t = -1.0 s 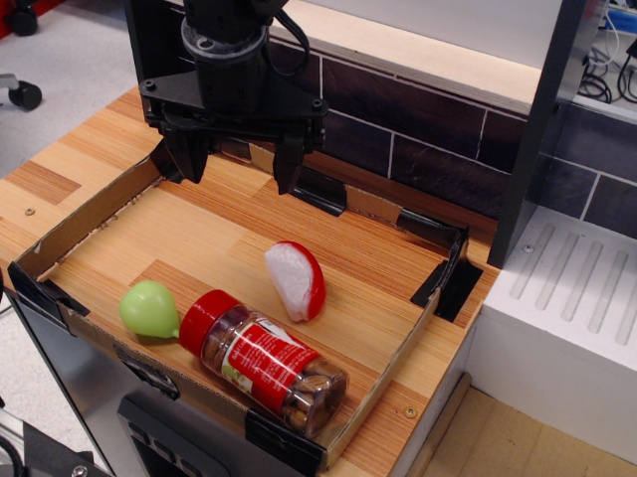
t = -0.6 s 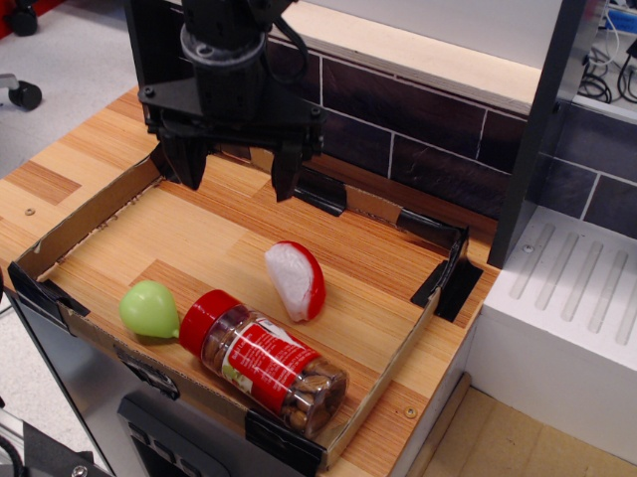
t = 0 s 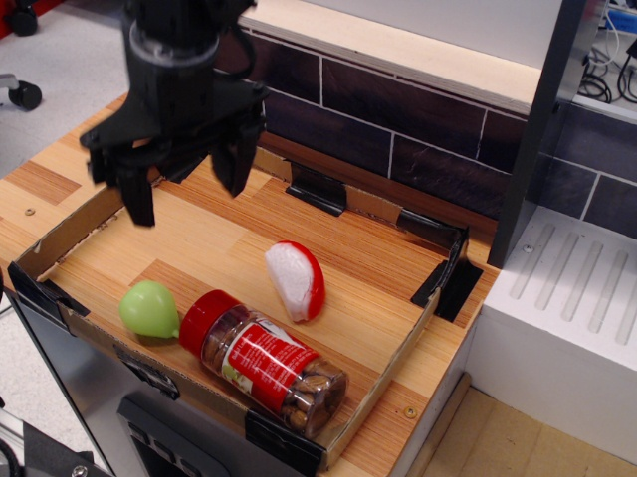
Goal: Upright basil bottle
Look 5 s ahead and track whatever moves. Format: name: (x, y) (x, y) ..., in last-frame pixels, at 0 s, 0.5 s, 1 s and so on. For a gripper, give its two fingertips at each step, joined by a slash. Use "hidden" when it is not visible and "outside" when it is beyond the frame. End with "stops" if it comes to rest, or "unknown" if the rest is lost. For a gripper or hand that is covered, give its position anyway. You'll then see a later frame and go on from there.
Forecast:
basil bottle with red cap: (263, 362) (263, 362) (263, 362) (263, 362) (263, 362) (262, 361) (260, 360) (258, 346) (252, 333) (239, 329) (226, 326)
black robot gripper: (144, 226)/(235, 196) (157, 295)/(215, 242) (166, 326)/(228, 272) (174, 351)/(238, 295) (176, 348)/(238, 292) (174, 354)/(233, 300) (173, 358)/(232, 302) (167, 336)/(230, 281) (157, 312)/(228, 257) (172, 310)/(240, 261) (187, 308)/(253, 264)

